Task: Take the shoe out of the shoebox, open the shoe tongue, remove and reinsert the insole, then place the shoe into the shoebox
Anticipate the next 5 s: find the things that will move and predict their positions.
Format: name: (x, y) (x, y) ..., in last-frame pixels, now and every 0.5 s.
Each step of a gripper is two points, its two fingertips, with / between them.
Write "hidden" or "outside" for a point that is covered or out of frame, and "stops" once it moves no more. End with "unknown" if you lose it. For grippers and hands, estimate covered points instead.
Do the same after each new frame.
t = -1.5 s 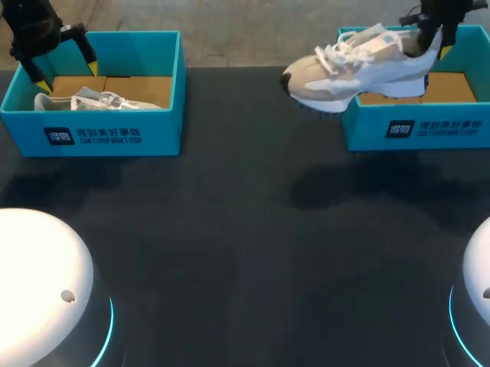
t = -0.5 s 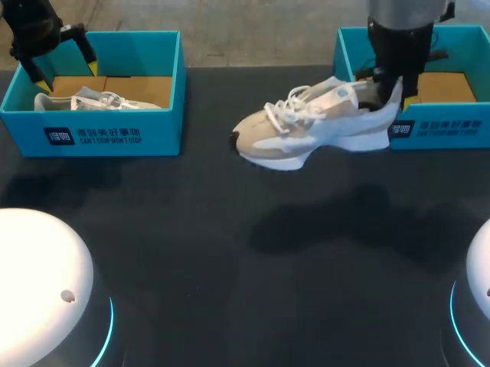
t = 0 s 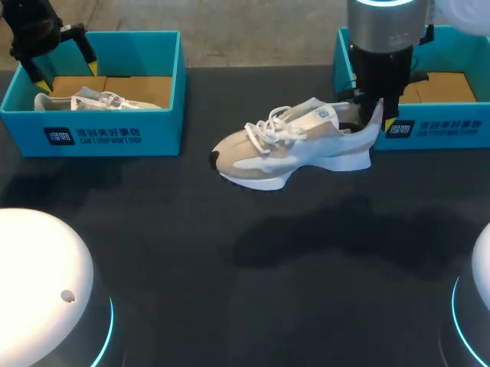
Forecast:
white and beige sneaker: (296, 146) (284, 161) (273, 177) (262, 192) (250, 215) (247, 232) (245, 239) stops
robot's right gripper: (374, 131)/(381, 130) (370, 139)/(377, 138) (366, 144)/(373, 142) (340, 169)/(346, 167) (321, 193)/(326, 191) (316, 208)/(322, 206) (312, 216)/(318, 214) (301, 217)/(322, 210) (287, 205)/(325, 188) (298, 199)/(326, 170) (308, 210)/(317, 175)

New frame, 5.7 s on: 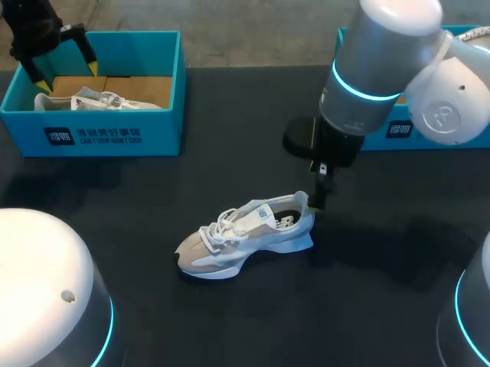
robot's right gripper: (311, 209)/(315, 174) (329, 214)/(330, 179) (350, 215)/(348, 180) (355, 225)/(353, 190) (359, 236)/(359, 201) (361, 236)/(360, 201) (361, 236)/(360, 201) (350, 236)/(348, 201) (334, 230)/(328, 196) (319, 231)/(310, 198) (307, 235)/(297, 203)

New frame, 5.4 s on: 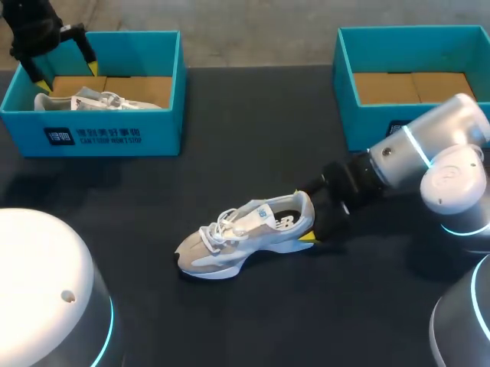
white and beige sneaker: (244, 238) (244, 238) (247, 232) (259, 232) (265, 232) (264, 233) (262, 232) stops
robot's left gripper: (93, 75)/(54, 89) (93, 75)/(54, 89) (93, 75)/(54, 89) (93, 75)/(54, 89) (93, 75)/(54, 89) (93, 75)/(54, 89) (93, 75)/(54, 89) (93, 75)/(54, 89) (93, 75)/(54, 89) (100, 62)/(63, 82) (119, 51)/(93, 81)
robot's right gripper: (301, 240)/(290, 208) (294, 242)/(284, 210) (296, 238)/(289, 210) (310, 239)/(306, 210) (313, 245)/(310, 216) (312, 247)/(309, 218) (309, 247)/(309, 218) stops

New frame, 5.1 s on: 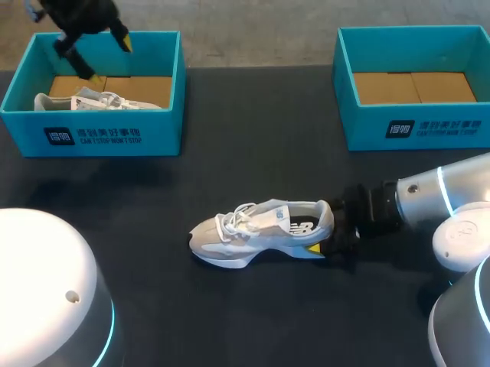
robot's left gripper: (128, 54)/(104, 84) (161, 74)/(158, 109) (178, 92)/(189, 128) (177, 93)/(188, 129) (175, 94)/(194, 124) (184, 110)/(217, 125) (210, 135)/(250, 143) (219, 158)/(261, 162) (216, 164)/(259, 168) (232, 186)/(275, 190) (250, 200)/(292, 206)

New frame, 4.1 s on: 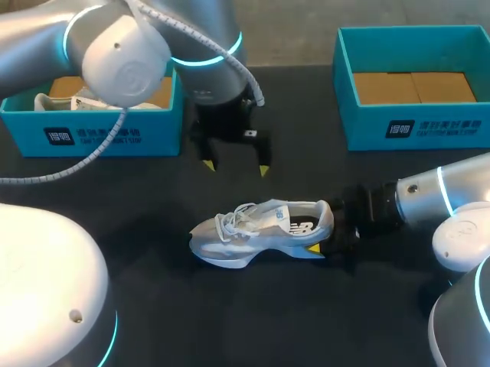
robot's left gripper: (218, 167)/(261, 171) (236, 190)/(279, 194) (252, 202)/(294, 208) (257, 207)/(297, 216) (253, 211)/(293, 221) (249, 212)/(288, 224) (241, 215)/(280, 226) (234, 208)/(274, 218) (239, 206)/(268, 212) (247, 208)/(249, 208) (221, 210)/(223, 211)

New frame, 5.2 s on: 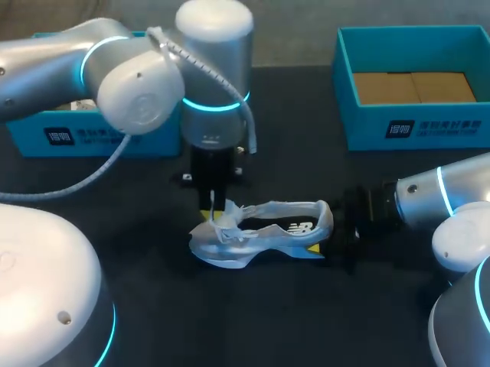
robot's left gripper: (211, 217)/(213, 217) (198, 232)/(206, 233) (184, 230)/(223, 230) (188, 203)/(230, 208) (201, 172)/(234, 189) (226, 156)/(230, 163) (256, 170)/(257, 170) (274, 195)/(274, 196) (281, 203)/(281, 203) (280, 206)/(280, 206) (289, 223)/(289, 224)

